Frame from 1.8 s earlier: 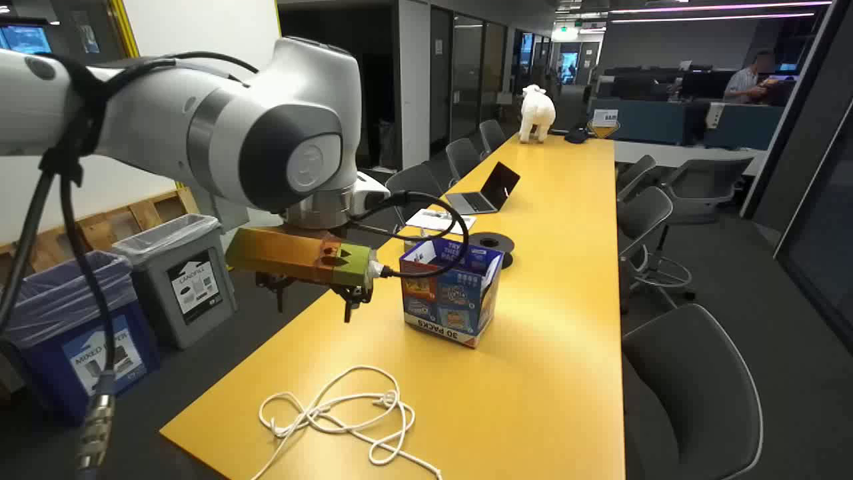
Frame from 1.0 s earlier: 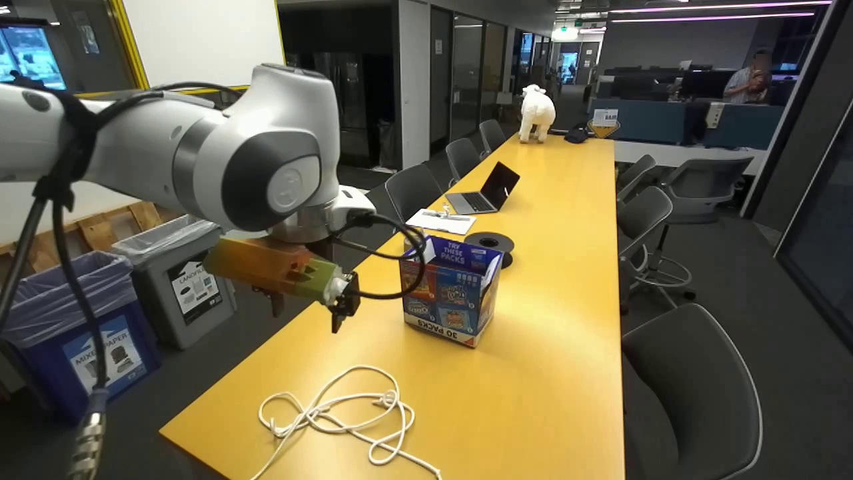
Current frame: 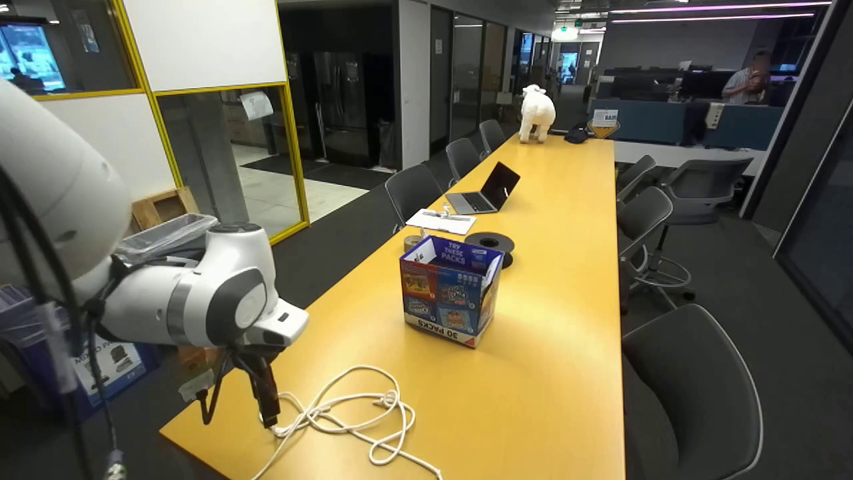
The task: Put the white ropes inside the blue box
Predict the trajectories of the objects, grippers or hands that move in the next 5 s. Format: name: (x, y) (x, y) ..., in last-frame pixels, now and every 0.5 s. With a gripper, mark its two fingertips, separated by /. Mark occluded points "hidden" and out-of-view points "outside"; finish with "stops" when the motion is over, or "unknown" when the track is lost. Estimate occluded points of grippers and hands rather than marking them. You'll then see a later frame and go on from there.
gripper: (272, 421)/(260, 388) (288, 432)/(283, 395) (299, 429)/(295, 396) (310, 425)/(303, 393) (311, 427)/(304, 396) (307, 429)/(300, 398) (307, 432)/(300, 401) (307, 433)/(301, 402) (305, 432)/(301, 410) (303, 421)/(302, 416) (304, 417)/(303, 414)

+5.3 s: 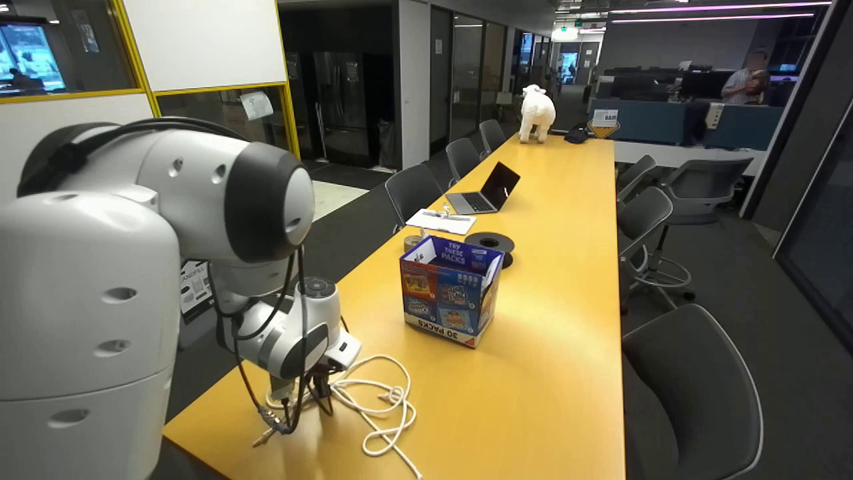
white rope: (352, 407) (386, 359) (412, 300) (435, 238) (449, 195) (449, 182) (450, 207) (448, 230) (446, 253) (448, 273) hidden
gripper: (319, 393)/(319, 390) (367, 327)/(366, 325) (413, 254)/(412, 252) (447, 181)/(446, 179) (441, 135)/(440, 133) (448, 129)/(447, 127) (452, 157)/(451, 155) (454, 187)/(453, 186) (454, 217)/(453, 216) (456, 231)/(453, 225) (461, 238)/(446, 229)

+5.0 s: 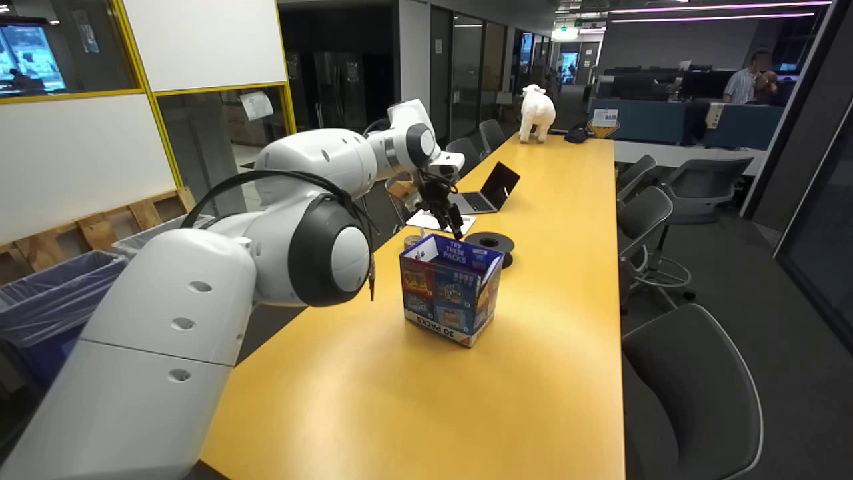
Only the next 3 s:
gripper: (461, 238)/(446, 229) (465, 231)/(439, 229) (448, 247)/(416, 247) (426, 267)/(391, 265) (410, 286)/(370, 282) (388, 306)/(343, 299) (352, 330)/(300, 315)

